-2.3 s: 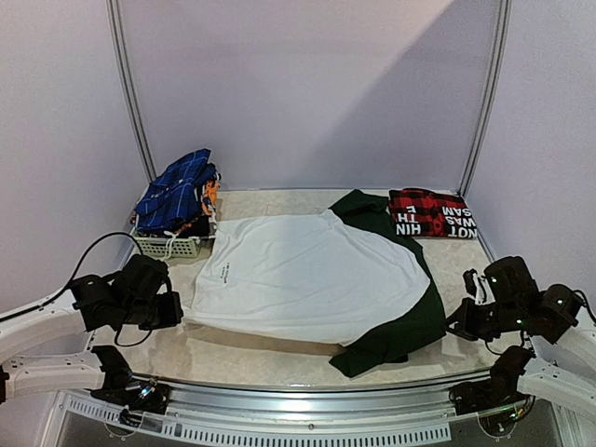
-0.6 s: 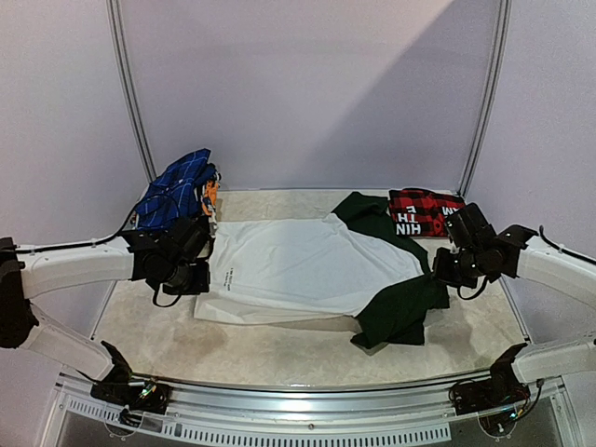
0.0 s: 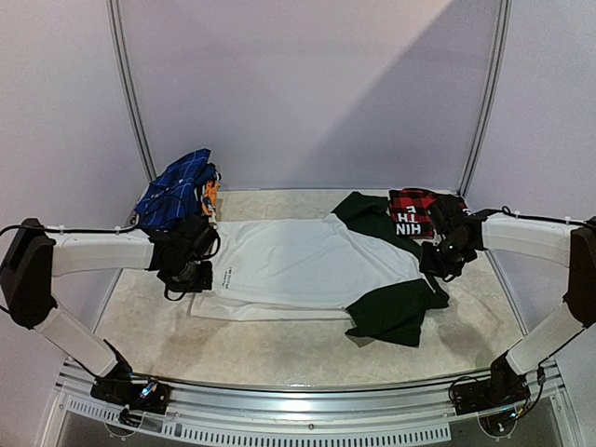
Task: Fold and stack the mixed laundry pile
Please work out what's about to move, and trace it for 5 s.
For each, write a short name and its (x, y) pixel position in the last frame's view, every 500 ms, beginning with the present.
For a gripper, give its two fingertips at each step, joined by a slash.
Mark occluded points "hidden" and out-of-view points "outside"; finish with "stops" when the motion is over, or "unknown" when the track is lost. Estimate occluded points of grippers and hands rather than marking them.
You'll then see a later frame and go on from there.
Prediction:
robot's left gripper: (199, 285)/(199, 285) (180, 278)/(209, 278) (170, 276)/(203, 275) (168, 283)/(200, 283) (169, 282)/(199, 281) (175, 280)/(205, 281) (186, 282)/(214, 284) (199, 285)/(220, 288) (210, 289)/(226, 291) (201, 281)/(223, 282) (193, 273)/(224, 274)
robot's right gripper: (426, 270)/(429, 271) (417, 276)/(434, 280) (411, 320)/(428, 325) (404, 336)/(413, 339) (403, 328)/(403, 328) (383, 269)/(384, 269) (380, 231)/(381, 232) (379, 224)/(380, 224) (378, 241)/(379, 241) (390, 266)/(392, 266) (401, 283)/(412, 286)

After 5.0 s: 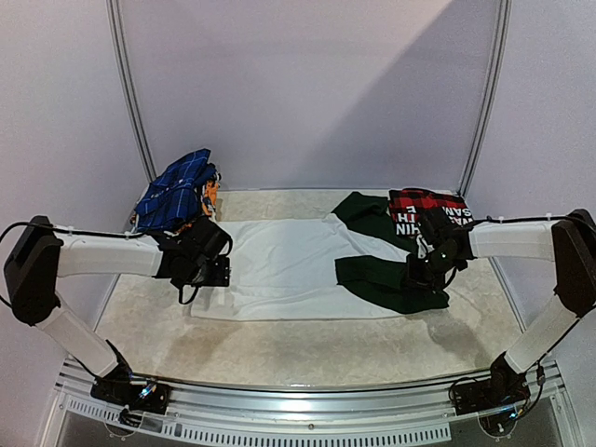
white shirt with green sleeves: (320, 265) (320, 265) (320, 265) (321, 267) (322, 273) (324, 280) (324, 286) (325, 293) (326, 301) stops
robot's left gripper: (194, 273)/(224, 274) (178, 288)/(210, 287) (176, 310)/(201, 305) (195, 307)/(205, 304) (216, 260)/(216, 260) (181, 307)/(181, 307) (182, 318)/(182, 318) (180, 334)/(192, 330) (171, 306)/(199, 299) (200, 263)/(230, 265) (198, 254)/(233, 262)
robot's right gripper: (402, 284)/(411, 286) (420, 282)/(442, 293) (437, 296)/(453, 310) (433, 294)/(439, 301) (430, 250)/(431, 251) (455, 302)/(456, 303) (464, 308)/(465, 309) (475, 310)/(483, 321) (462, 279)/(480, 302) (435, 244)/(457, 259) (394, 209)/(419, 213)

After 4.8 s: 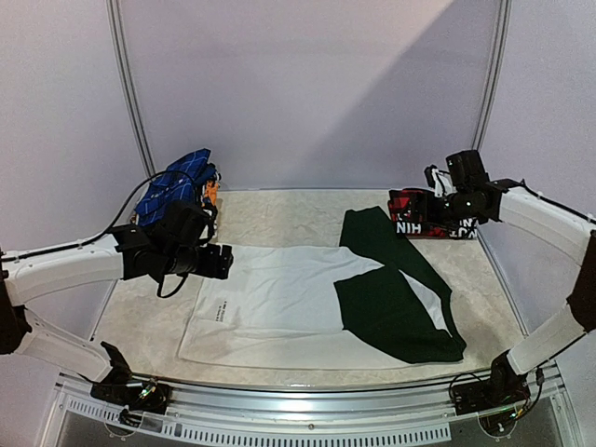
robot's left gripper: (200, 254)/(233, 261) (194, 261)/(230, 269) (198, 264)/(233, 272) (205, 270)/(239, 279) (208, 270)/(242, 278) (208, 270)/(242, 278) (211, 257)/(244, 264) (213, 243)/(236, 245) (212, 247)/(227, 248) (214, 247)/(225, 248) (220, 246)/(225, 246)
robot's right gripper: (400, 215)/(426, 221) (377, 204)/(399, 203) (366, 205)/(382, 204) (375, 208)/(388, 210) (369, 207)/(378, 210) (373, 210)/(373, 210) (373, 205)/(373, 205) (376, 179)/(377, 179) (376, 191)/(377, 191) (376, 194)/(377, 194) (375, 202)/(375, 202)

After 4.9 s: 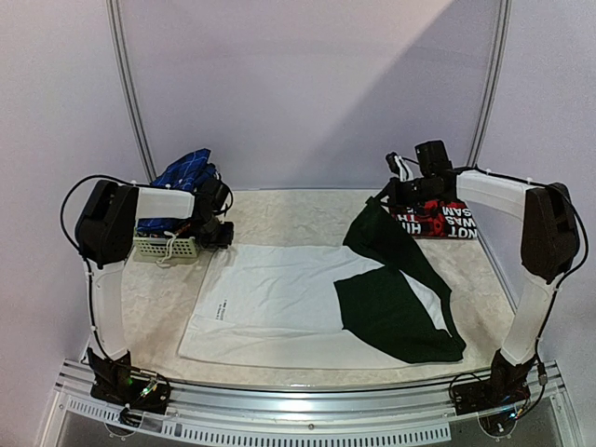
white shirt with green sleeves: (327, 300) (327, 300) (327, 302) (326, 305) (326, 308) (324, 312) (323, 316) stops
robot's left gripper: (220, 246)/(225, 246) (226, 245)/(226, 245) (221, 239)/(221, 239) (217, 250)/(217, 250) (214, 259)/(214, 259) (214, 261)/(214, 261) (214, 271)/(214, 271) (210, 279)/(212, 279) (207, 275)/(208, 275) (204, 284)/(207, 283) (182, 278)/(196, 274)
robot's right gripper: (374, 201)/(375, 201) (383, 195)/(384, 195) (396, 202)/(397, 202) (412, 216)/(412, 216) (429, 224)/(429, 224) (436, 247)/(436, 247) (436, 267)/(436, 268) (442, 284)/(443, 284) (449, 279)/(449, 279) (452, 283)/(453, 283) (450, 303)/(451, 303)

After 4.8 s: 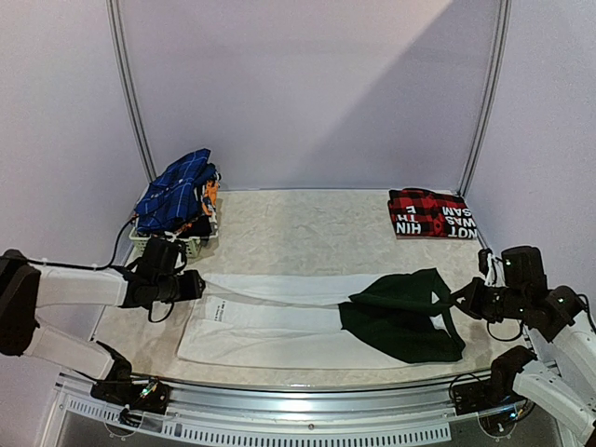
white shirt with green sleeves: (322, 319) (322, 319) (322, 319) (322, 319) (320, 318) (305, 312) (283, 301) (279, 294) (297, 291) (330, 299) (343, 303)
robot's left gripper: (192, 287)/(205, 285) (180, 266)/(192, 263) (215, 275)/(226, 275) (243, 264)/(255, 266) (248, 278)/(259, 280) (239, 282)/(250, 285) (220, 294)/(231, 297) (218, 304)/(229, 306) (267, 307)/(277, 307) (321, 324)/(330, 324) (306, 348)/(315, 348)
robot's right gripper: (450, 298)/(450, 299) (452, 301)/(452, 302) (444, 302)/(456, 310) (424, 301)/(434, 307) (397, 321)/(408, 324) (378, 300)/(391, 303) (346, 271)/(358, 273) (333, 245)/(343, 248) (333, 231)/(342, 235) (335, 225)/(342, 229) (330, 222)/(337, 226)

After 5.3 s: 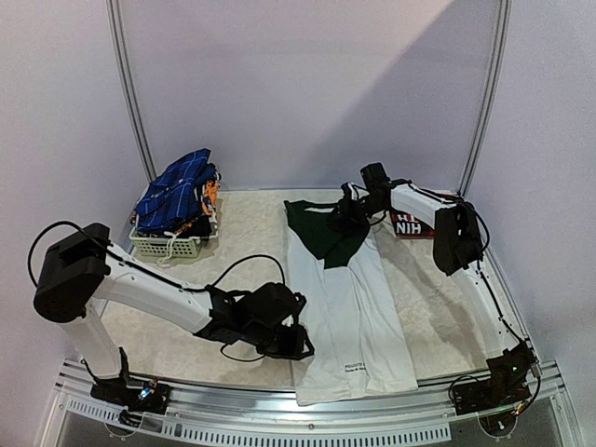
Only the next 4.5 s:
white shirt with green sleeves: (343, 304) (343, 303) (343, 303) (343, 303) (343, 303) (342, 303) (323, 292) (317, 289) stops
robot's left gripper: (303, 354)/(313, 354) (289, 330)/(303, 334) (263, 271)/(287, 280) (257, 232)/(278, 239) (279, 230)/(295, 233) (289, 234)/(291, 234) (274, 228)/(274, 228) (260, 226)/(272, 225) (243, 216)/(270, 215) (231, 225)/(264, 230)
robot's right gripper: (329, 220)/(336, 224) (325, 217)/(334, 223) (327, 189)/(339, 195) (348, 210)/(372, 216) (361, 252)/(388, 254) (367, 256)/(396, 258) (366, 265)/(395, 266) (348, 291)/(378, 286) (354, 292)/(387, 286) (366, 291)/(400, 287)

